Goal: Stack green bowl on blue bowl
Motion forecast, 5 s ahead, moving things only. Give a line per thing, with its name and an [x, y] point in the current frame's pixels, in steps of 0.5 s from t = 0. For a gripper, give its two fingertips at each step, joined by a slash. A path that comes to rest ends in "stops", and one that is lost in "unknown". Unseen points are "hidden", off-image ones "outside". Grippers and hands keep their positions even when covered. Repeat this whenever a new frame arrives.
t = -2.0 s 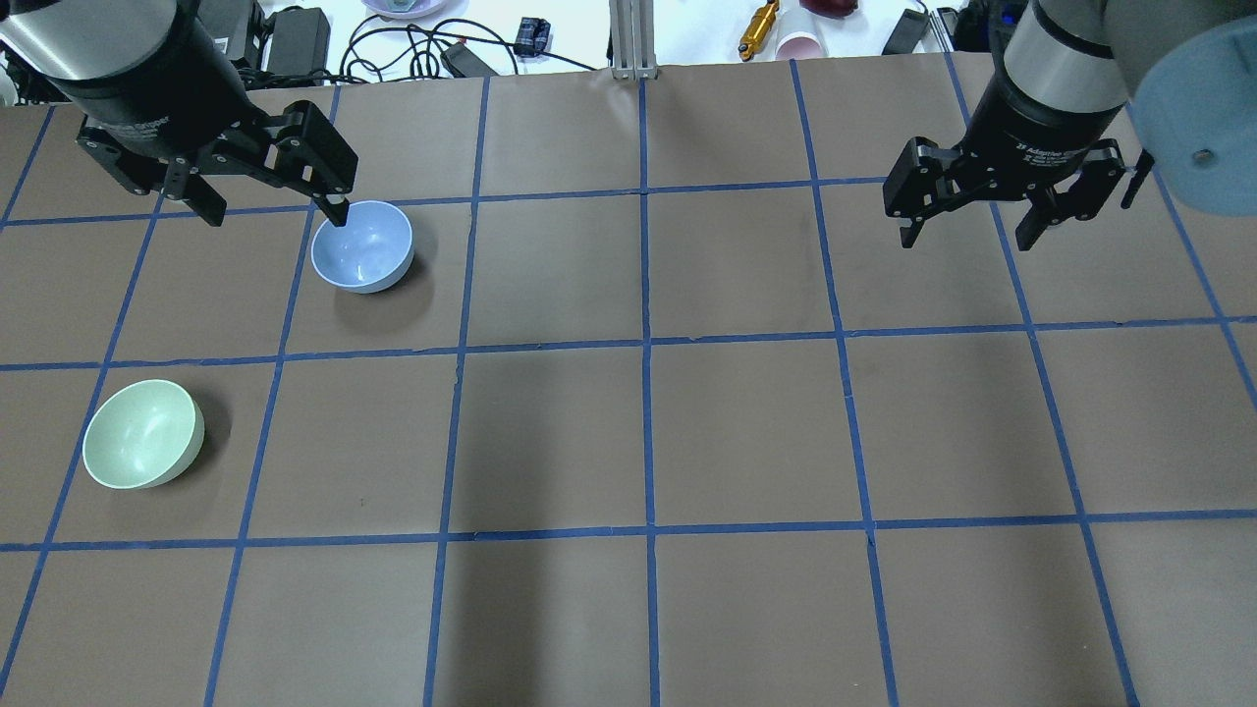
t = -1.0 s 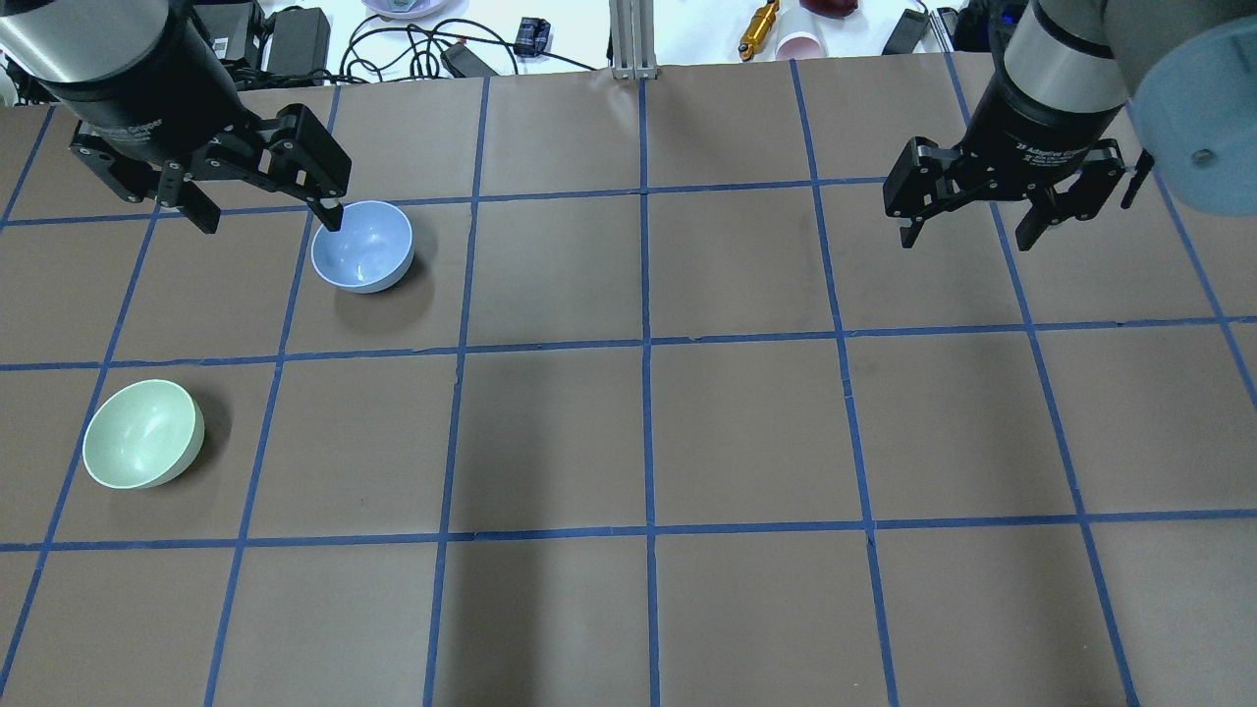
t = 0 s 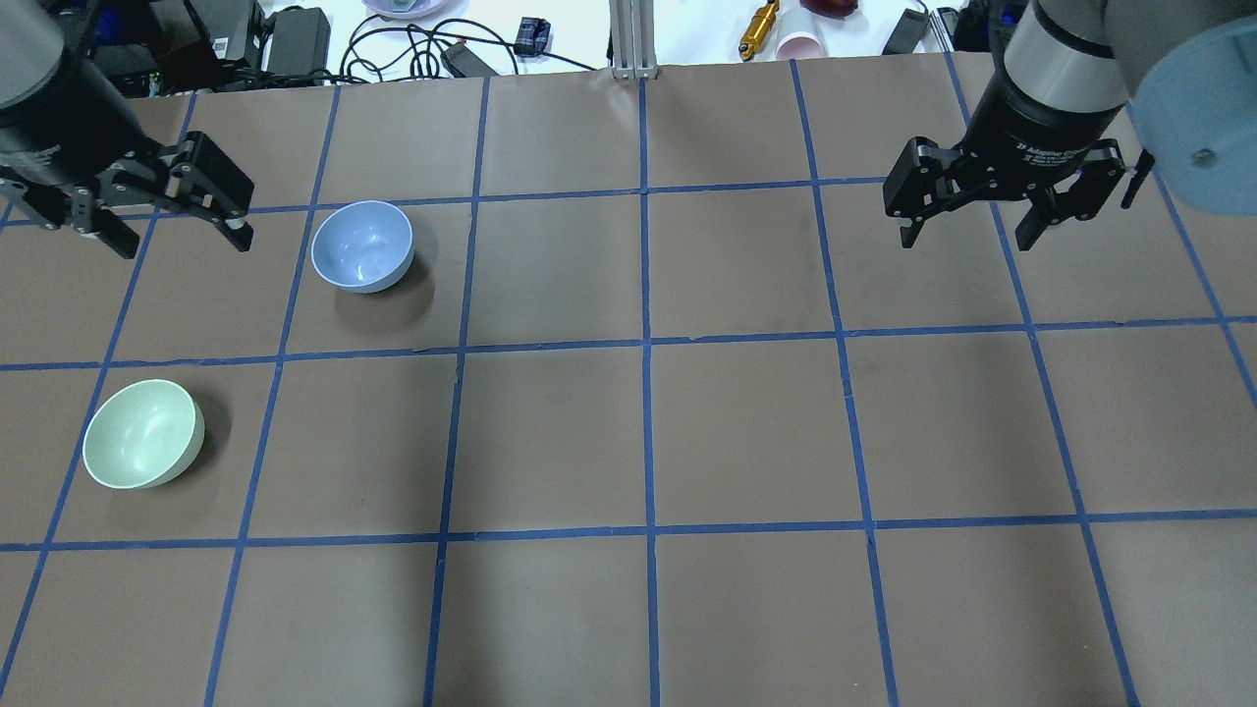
left gripper: [245, 247]/[130, 255] [176, 310]/[73, 317] [113, 370]/[22, 376] [108, 401]/[26, 402] [113, 433]/[38, 437] [129, 444]/[59, 447] [141, 450]/[75, 452] [139, 452]/[91, 453] [132, 454]/[110, 452] stops

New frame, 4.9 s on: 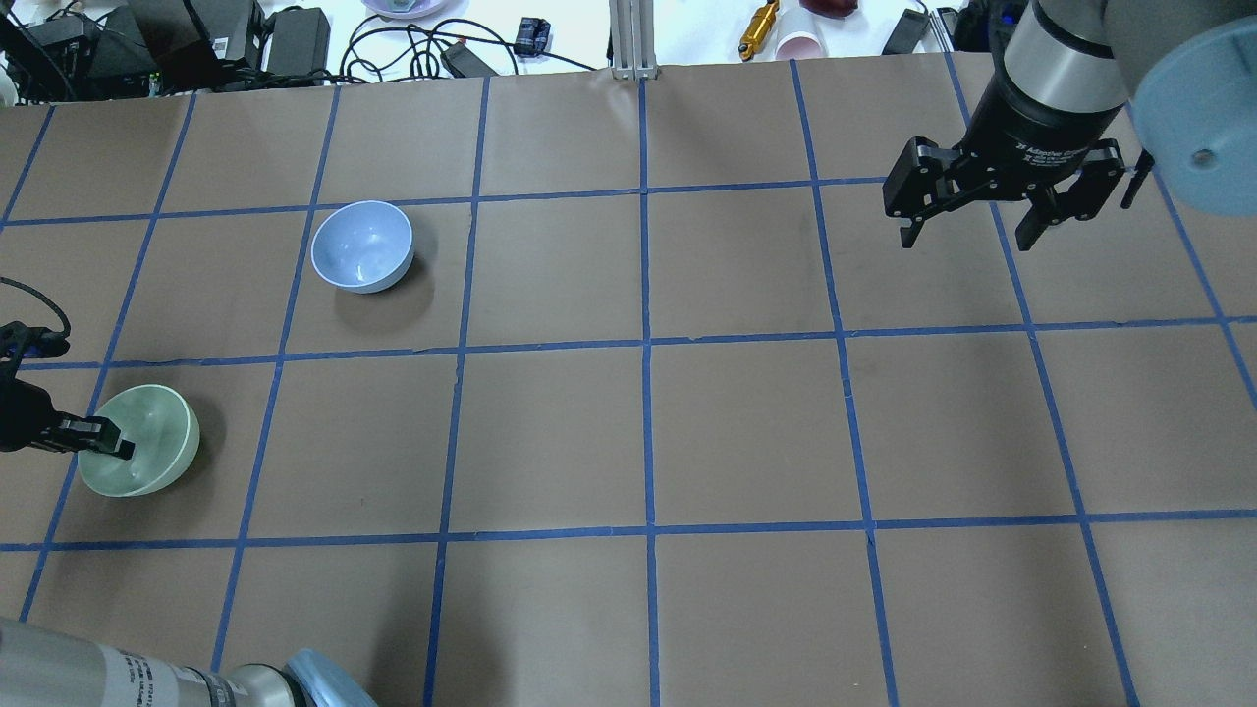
green bowl: [138, 440] [143, 438] [134, 425] [120, 394] [120, 312] [198, 246] [303, 200] [330, 202] [340, 215] [344, 225] [357, 242]
left gripper: [132, 452]/[110, 452] [128, 446]/[106, 444] [112, 430]/[91, 428] [94, 398]/[72, 396] [94, 318]/[70, 315] [169, 257]/[147, 253] [276, 216]/[256, 212] [304, 220]/[285, 216] [313, 231]/[295, 227] [319, 239]/[298, 236] [327, 227]/[286, 242]

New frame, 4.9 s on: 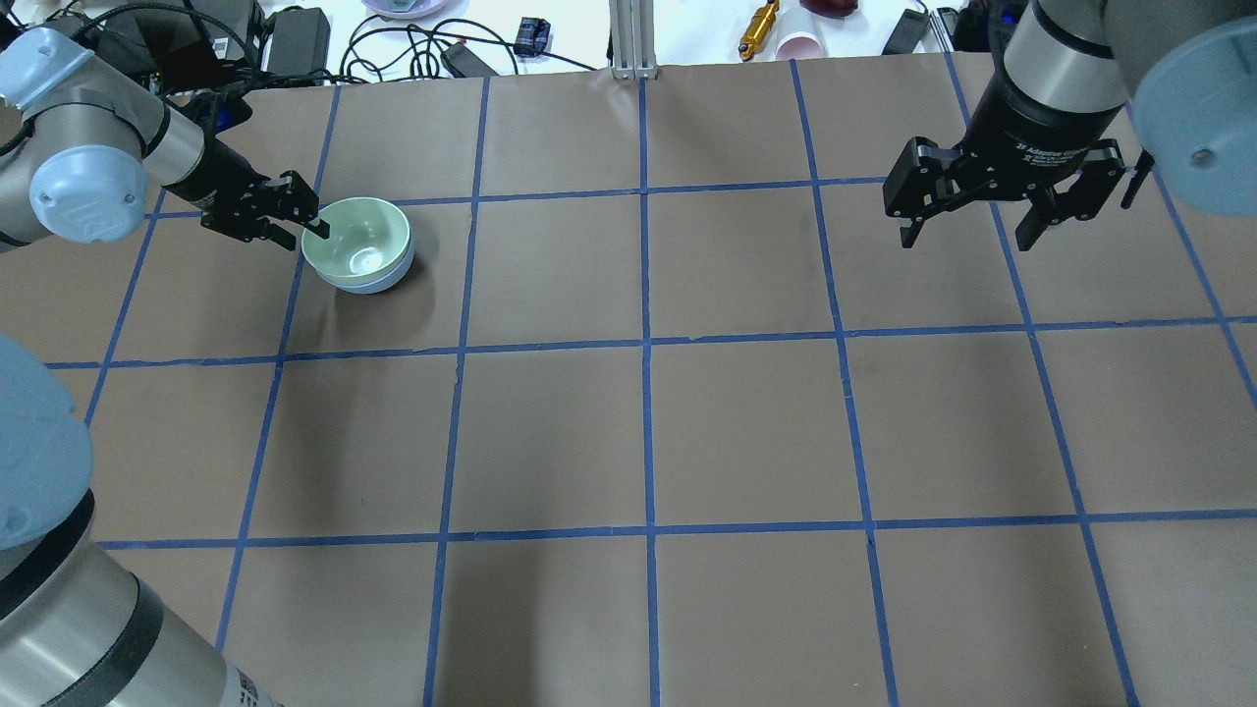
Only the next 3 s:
left gripper: [328, 232]/[293, 245] [324, 208]/[262, 227] [362, 195]/[280, 203] [364, 205]/[270, 212] [366, 215]/[260, 222] stops

